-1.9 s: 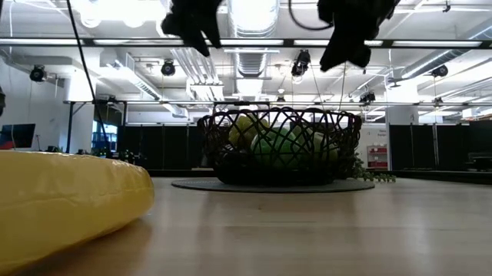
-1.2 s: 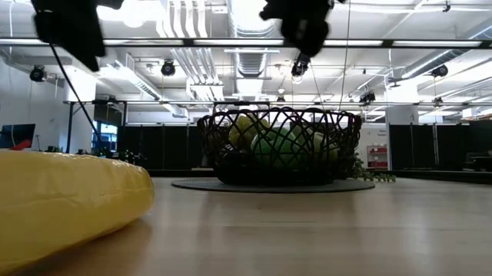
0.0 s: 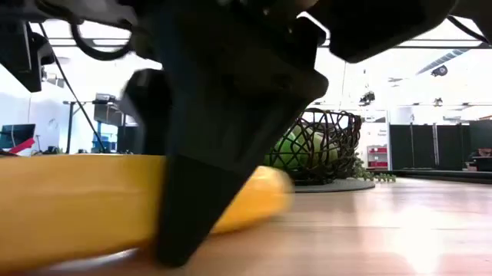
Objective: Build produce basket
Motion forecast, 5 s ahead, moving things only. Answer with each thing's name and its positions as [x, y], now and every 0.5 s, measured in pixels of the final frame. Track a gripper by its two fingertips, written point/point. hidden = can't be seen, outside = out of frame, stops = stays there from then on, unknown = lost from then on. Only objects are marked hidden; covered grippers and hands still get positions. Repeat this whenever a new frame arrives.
yellow banana: [127, 205] [255, 48] [276, 49] [271, 89] [268, 103] [261, 121] [256, 126] [255, 133] stops
robot's left gripper: [34, 83]/[24, 65] [59, 77]/[53, 59] [116, 61]/[121, 41] [154, 72]/[167, 57] [162, 73]/[176, 58] [163, 71]/[175, 57] [163, 71]/[175, 56] [167, 69]/[179, 54] [176, 61]/[187, 44] [183, 56]/[194, 39] [200, 61]/[213, 45]
robot's right gripper: outside/[121, 260] [259, 59]/[248, 68] [276, 60]/[277, 66] [250, 97]/[251, 103] [244, 120]/[247, 126] [239, 115]/[245, 124] [269, 75]/[271, 85] [268, 121]/[268, 122] [275, 80]/[275, 80] [345, 11]/[345, 11] [373, 23]/[373, 23]

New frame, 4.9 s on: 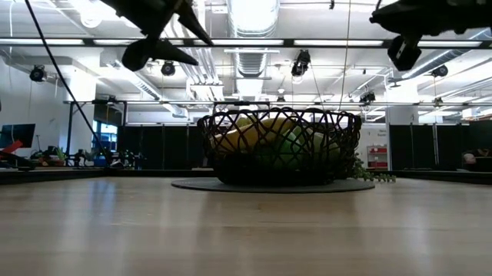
robot's left gripper: [196, 60]/[208, 43] [213, 64]/[225, 47] [213, 63]/[225, 46] [213, 63]/[225, 46] [213, 64]/[225, 47] [213, 62]/[225, 45] [213, 61]/[225, 44] [213, 62]/[225, 45] [212, 57]/[222, 41] [164, 53]/[164, 52] [136, 66]/[135, 66]
robot's right gripper: [372, 24]/[372, 24] [384, 35]/[383, 35] [385, 71]/[385, 71] [385, 92]/[385, 92] [384, 97]/[384, 97] [387, 84]/[387, 84] [395, 83]/[395, 83] [402, 83]/[402, 83] stops

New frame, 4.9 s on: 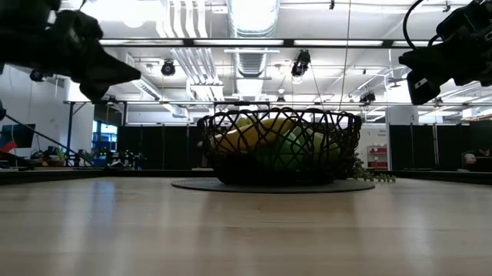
robot's left gripper: [139, 72]/[138, 71] [123, 53]/[122, 52] [119, 71]/[118, 70] [122, 81]/[122, 81] [123, 93]/[123, 92] [123, 100]/[123, 100] [123, 105]/[122, 104] stops
robot's right gripper: [402, 83]/[402, 83] [402, 83]/[402, 83] [402, 83]/[402, 83] [402, 83]/[402, 83] [402, 83]/[402, 83] [402, 83]/[402, 83] [449, 54]/[449, 54] [468, 46]/[468, 46] stops

